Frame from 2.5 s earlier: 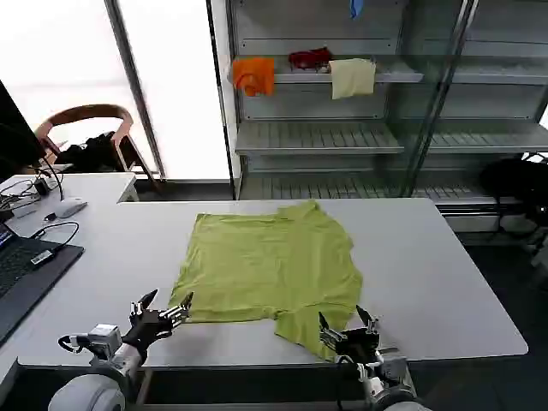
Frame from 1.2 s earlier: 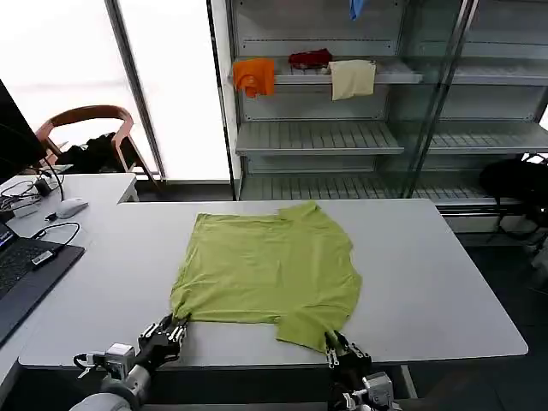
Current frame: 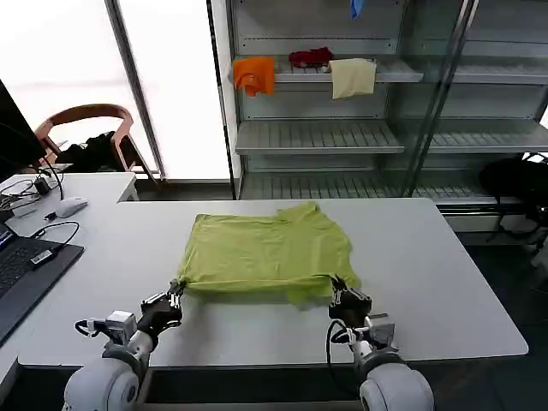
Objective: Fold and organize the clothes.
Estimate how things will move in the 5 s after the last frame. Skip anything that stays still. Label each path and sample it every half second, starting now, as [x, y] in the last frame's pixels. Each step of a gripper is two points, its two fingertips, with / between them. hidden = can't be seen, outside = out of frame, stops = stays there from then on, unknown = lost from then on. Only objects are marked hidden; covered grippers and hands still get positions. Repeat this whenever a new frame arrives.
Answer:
green T-shirt: [271, 253] [269, 250] [269, 249] [269, 249] [269, 249] [269, 249] [269, 249] [268, 252] [264, 263] [256, 288] [254, 297]
robot's left gripper: [184, 283]/[184, 283] [188, 268]/[188, 268] [170, 257]/[199, 262] [160, 249]/[190, 253] [162, 263]/[191, 267] [167, 271]/[196, 275] [186, 277]/[187, 277] [186, 280]/[186, 280] [172, 288]/[172, 288] [141, 319]/[171, 321] [129, 315]/[165, 315]
robot's right gripper: [336, 265]/[336, 265] [330, 249]/[330, 249] [320, 240]/[348, 234] [337, 236]/[365, 231] [341, 245]/[370, 241] [343, 270]/[370, 266] [349, 275]/[349, 275] [350, 275]/[350, 275] [351, 284]/[351, 284] [334, 321]/[366, 313] [341, 301]/[375, 294]

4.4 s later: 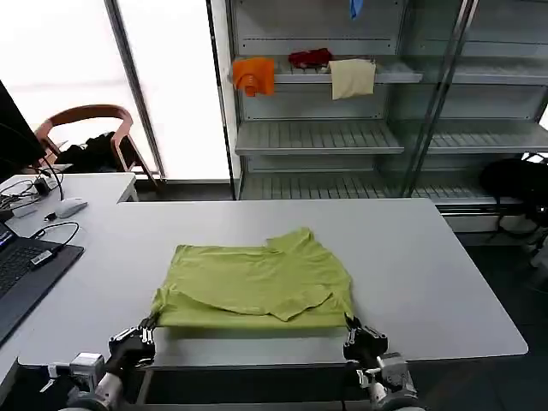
green T-shirt: [257, 285] [254, 297] [254, 297] [254, 297] [254, 297] [254, 296] [253, 294] [252, 294] [250, 297] [253, 305] [254, 310]
robot's left gripper: [157, 313]/[157, 313] [132, 321]/[167, 321] [144, 272]/[177, 274] [154, 247]/[181, 251] [160, 249]/[186, 254] [175, 255]/[182, 256] [182, 257]/[182, 257] [176, 245]/[176, 245] [176, 258]/[176, 258] [177, 281]/[177, 281] [163, 289]/[191, 298]
robot's right gripper: [351, 312]/[351, 312] [341, 310]/[374, 303] [322, 256]/[352, 249] [305, 233]/[330, 227] [301, 236]/[325, 230] [306, 240]/[313, 238] [309, 236]/[309, 236] [312, 228]/[312, 228] [321, 253]/[321, 253] [327, 274]/[327, 274] [320, 286]/[349, 277]

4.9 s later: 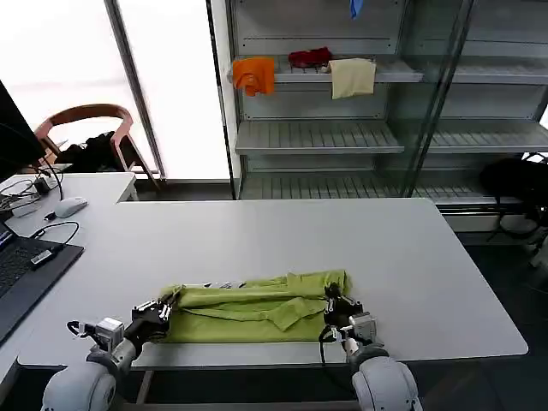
green T-shirt: [254, 310] [254, 310] [254, 310] [254, 310] [218, 304] [183, 298] [166, 295] [171, 295] [176, 297] [180, 299] [180, 299]
robot's left gripper: [164, 289]/[191, 298] [154, 282]/[184, 288] [146, 298]/[176, 297] [169, 302]/[169, 302] [172, 299]/[172, 299] [139, 280]/[139, 280] [62, 243]/[62, 243] [151, 258]/[151, 258] [196, 266]/[217, 277] [212, 277]/[238, 292] [217, 282]/[245, 294]
robot's right gripper: [318, 286]/[346, 277] [330, 274]/[359, 266] [329, 235]/[361, 231] [332, 229]/[364, 225] [335, 228]/[367, 225] [342, 228]/[373, 225] [346, 234]/[377, 231] [348, 240]/[379, 238] [345, 239]/[375, 236] [339, 242]/[369, 239] [338, 243]/[369, 238]

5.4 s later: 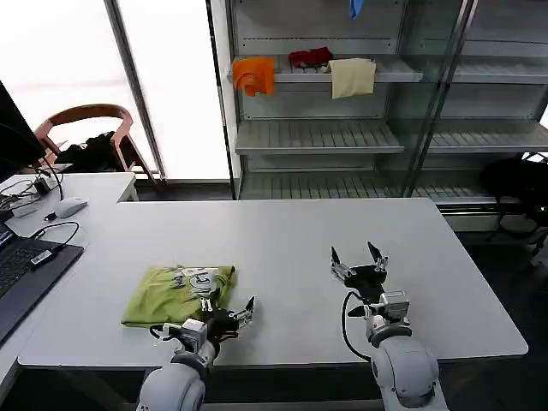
green T-shirt: [180, 299] [180, 299] [180, 299] [180, 299] [183, 299] [186, 298] [170, 291] [143, 279] [115, 268] [147, 282] [174, 285]
robot's left gripper: [222, 289]/[251, 297] [217, 278]/[246, 283] [146, 260]/[177, 261] [129, 279]/[159, 278] [145, 289]/[145, 289] [152, 291]/[153, 291] [140, 274]/[140, 274] [85, 249]/[85, 249] [75, 226]/[76, 227] [173, 261]/[174, 262] [212, 254]/[238, 271]
robot's right gripper: [338, 242]/[369, 238] [340, 243]/[371, 238] [338, 242]/[368, 237] [340, 245]/[370, 240] [340, 244]/[370, 239] [340, 242]/[370, 238] [343, 242]/[373, 237] [344, 242]/[375, 237] [353, 247]/[383, 244] [361, 252]/[392, 250] [342, 248]/[372, 244]

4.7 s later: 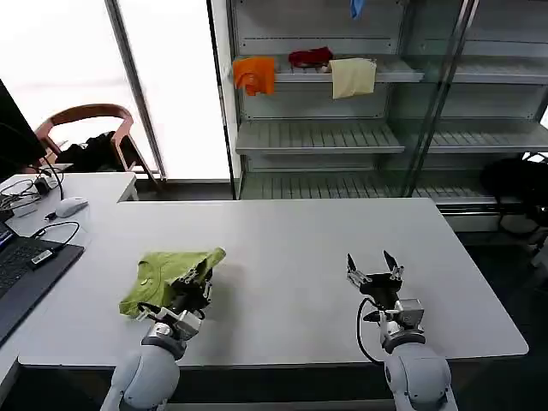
green T-shirt: [170, 284] [179, 286] [181, 287] [181, 287] [181, 287] [181, 287] [181, 287] [181, 287] [181, 286] [194, 285] [226, 279]
robot's left gripper: [188, 254]/[211, 273] [217, 251]/[245, 266] [183, 247]/[215, 257] [172, 251]/[204, 259] [171, 253]/[203, 260] [167, 254]/[198, 261] stops
robot's right gripper: [357, 250]/[388, 247] [317, 254]/[346, 251] [241, 269]/[266, 269] [206, 278]/[232, 281] [214, 282]/[240, 285] [222, 284]/[222, 284] [230, 278]/[230, 278] [223, 281]/[249, 284] [229, 284]/[229, 284] [225, 280]/[225, 280] [255, 263]/[255, 263]

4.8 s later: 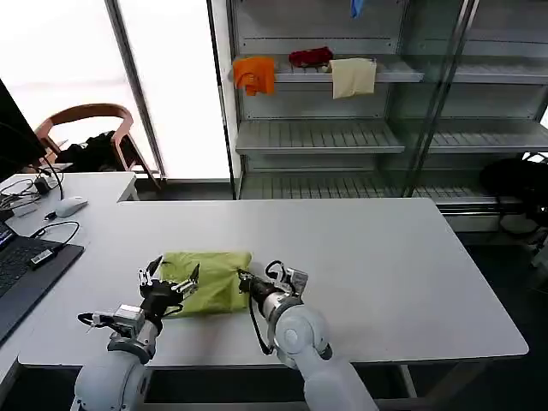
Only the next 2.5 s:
green T-shirt: [204, 283] [251, 273] [266, 272] stops
robot's left gripper: [166, 258]/[198, 264] [169, 258]/[200, 264] [169, 258]/[201, 264] [158, 250]/[190, 252] [139, 242]/[169, 240] [140, 242]/[170, 240]
robot's right gripper: [237, 270]/[237, 270] [281, 256]/[281, 256] [299, 247]/[323, 252] [358, 240]/[386, 238] [395, 235]/[426, 230] [401, 229]/[434, 223]

